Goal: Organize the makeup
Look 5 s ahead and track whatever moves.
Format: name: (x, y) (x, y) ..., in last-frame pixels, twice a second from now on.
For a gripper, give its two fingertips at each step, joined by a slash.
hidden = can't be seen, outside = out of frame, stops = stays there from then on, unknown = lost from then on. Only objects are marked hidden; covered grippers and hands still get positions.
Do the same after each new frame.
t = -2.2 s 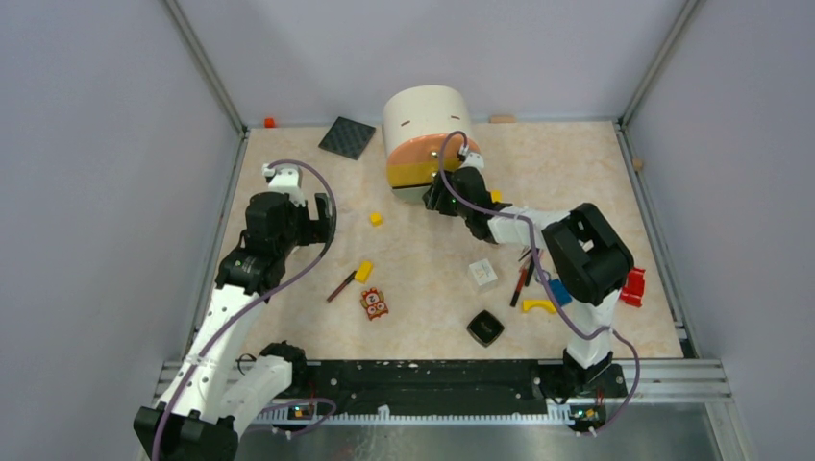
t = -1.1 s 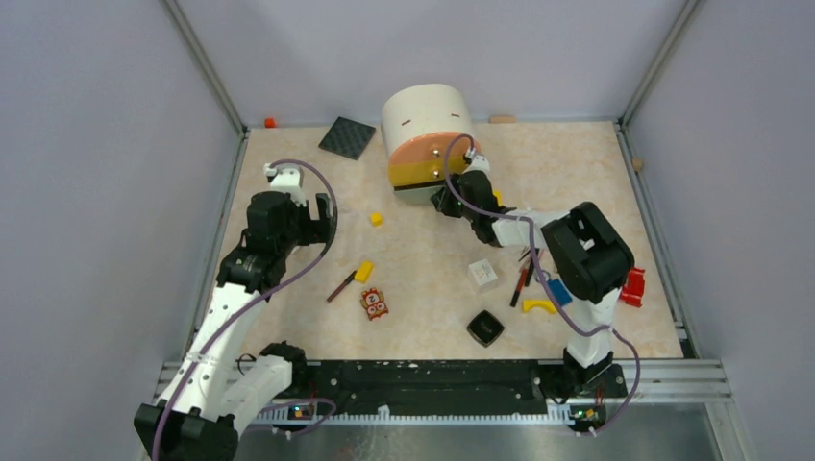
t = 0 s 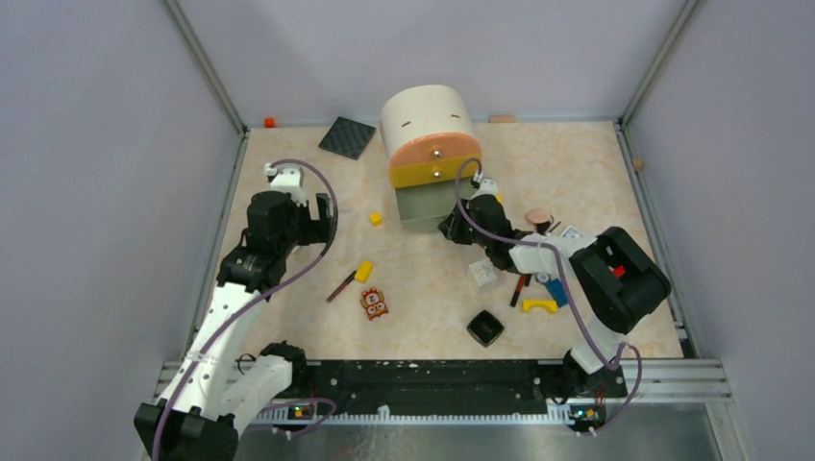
small white square box: (483, 273) (483, 273) (483, 273) (484, 273) (486, 275) (485, 274) (476, 277) (466, 281) (469, 281) (483, 279) (483, 281)
robot's right gripper: (440, 226)/(446, 227) (442, 233)/(448, 234) (443, 234)/(461, 236) (464, 258)/(494, 255) (469, 268)/(493, 264) (470, 271)/(490, 267) (469, 271)/(485, 268) (452, 273)/(466, 273) (458, 271)/(477, 272) (470, 281)/(496, 280) (465, 272)/(491, 268)

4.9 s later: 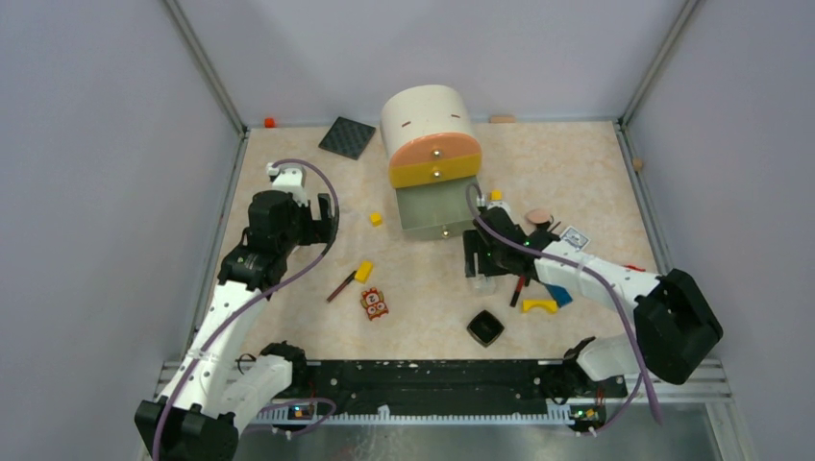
small white square box: (483, 281) hidden hidden (429, 281) (430, 286) (431, 290) (431, 292) (429, 290) hidden hidden hidden
robot's right gripper: (468, 269)/(494, 267) (473, 282)/(492, 277) (474, 280)/(490, 276) (435, 270)/(450, 269) (420, 286)/(432, 289) (437, 278)/(462, 282) (419, 279)/(448, 275) (420, 288)/(447, 284) (425, 288)/(445, 284) (427, 222)/(449, 219) (433, 200)/(453, 197)

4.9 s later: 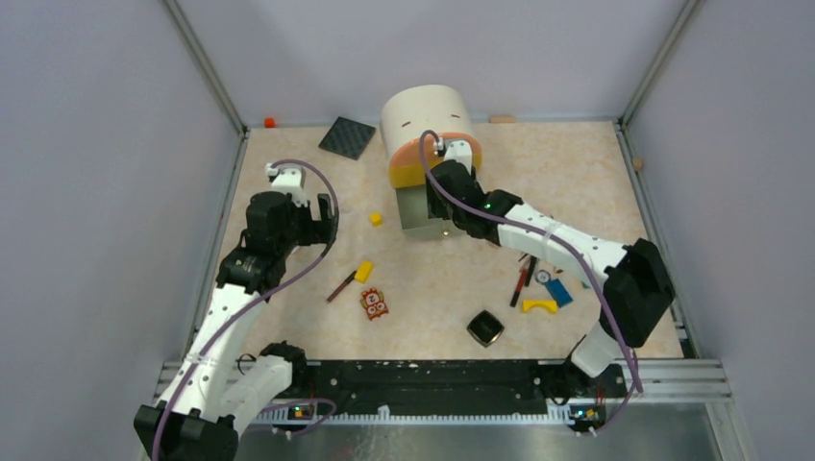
robot's right gripper: (434, 200)/(455, 197) (427, 191)/(447, 188) (424, 193)/(444, 191) (428, 195)/(447, 193) (431, 194)/(449, 192) (425, 190)/(450, 188) (424, 189)/(453, 187) (445, 210)/(476, 206) (467, 299)/(501, 288) (466, 322)/(500, 311) (466, 338)/(500, 325)

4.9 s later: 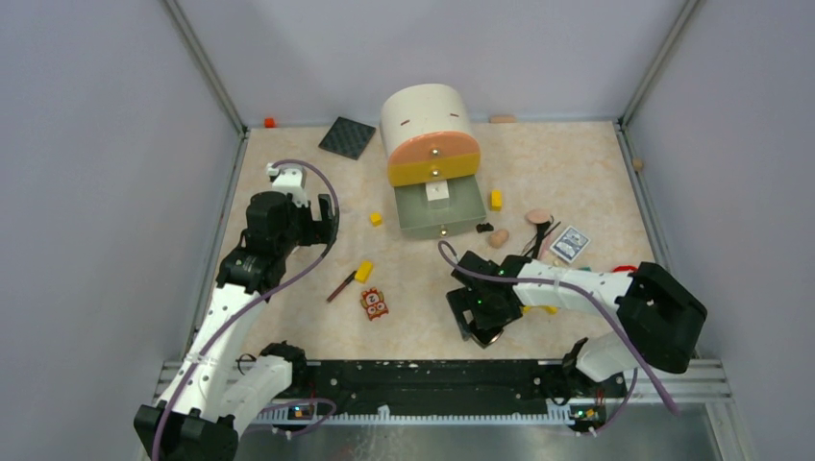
black square compact: (484, 329) (465, 303) (442, 245) (441, 232) (440, 219) stops
robot's right gripper: (465, 336)/(499, 324) (472, 333)/(493, 325) (429, 239)/(455, 234) (430, 205)/(455, 202) (433, 208)/(457, 206) (433, 214)/(457, 213) (430, 214)/(460, 212) (430, 189)/(462, 187) (450, 230)/(474, 229) (439, 237)/(459, 236) (436, 233)/(449, 233)

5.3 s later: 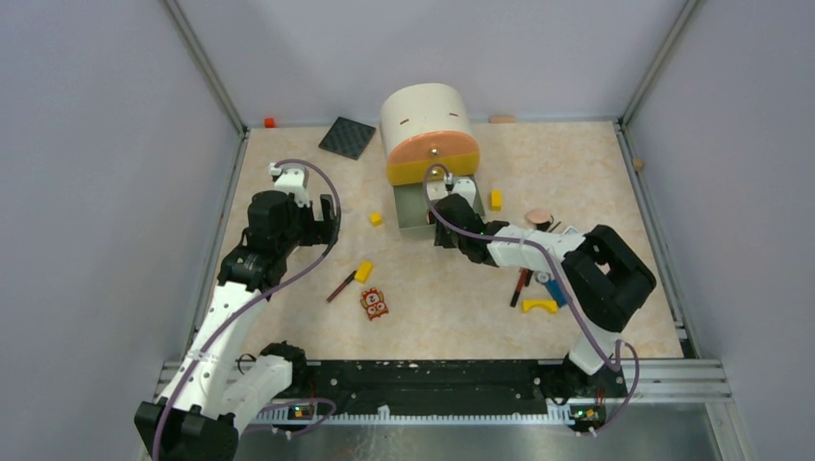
round cream makeup organizer: (430, 141) (430, 138) (429, 136) (429, 129) (428, 119) (426, 110) (425, 107) stops
gray-green organizer drawer: (438, 206) (437, 202) (436, 197) (435, 187) (434, 175) (431, 161) (429, 150) (428, 149) stops
robot's right gripper: (437, 232)/(447, 232) (437, 232)/(444, 232) (435, 219)/(441, 219) (434, 208)/(440, 207) (433, 192)/(439, 192) (431, 176)/(439, 175) (426, 144)/(439, 141) (427, 150)/(440, 147) (426, 150)/(440, 147) (422, 146)/(434, 143) (425, 153)/(438, 151)

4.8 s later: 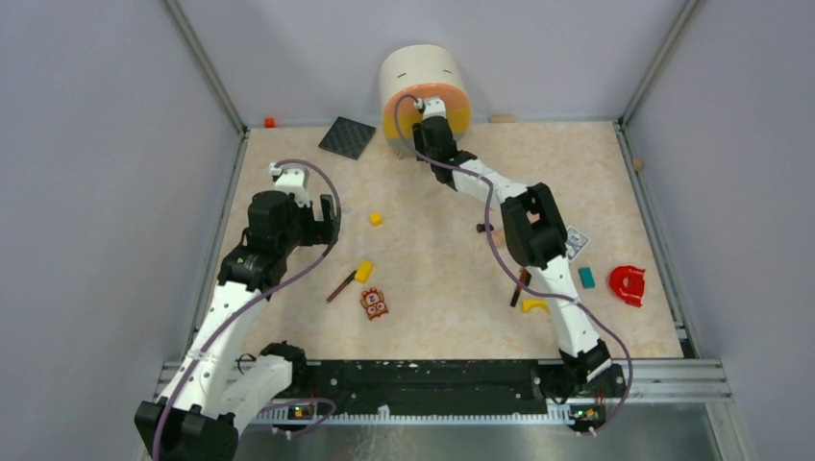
round cream makeup organizer: (424, 102) (424, 102) (424, 102) (424, 102) (424, 102) (421, 105) (417, 110) (413, 119) (419, 126) (428, 132) (430, 134)
gray-green organizer drawer: (427, 144) (427, 144) (427, 144) (427, 144) (427, 144) (424, 148) (421, 153) (413, 163) (420, 171) (431, 178) (434, 180)
robot's left gripper: (300, 219)/(337, 221) (303, 219)/(340, 218) (355, 183)/(389, 183) (377, 120)/(410, 116) (363, 100)/(391, 89) (375, 97)/(398, 84) (375, 106)/(396, 96) (369, 112)/(389, 105) (383, 135)/(407, 129) (372, 158)/(398, 149) (328, 159)/(359, 145)
robot's right gripper: (421, 146)/(434, 143) (434, 133)/(457, 129) (473, 81)/(497, 85) (470, 84)/(489, 97) (466, 78)/(483, 93) (460, 87)/(474, 103) (445, 89)/(458, 105) (438, 107)/(452, 123) (452, 116)/(468, 131) (480, 117)/(501, 132) (483, 139)/(507, 150)

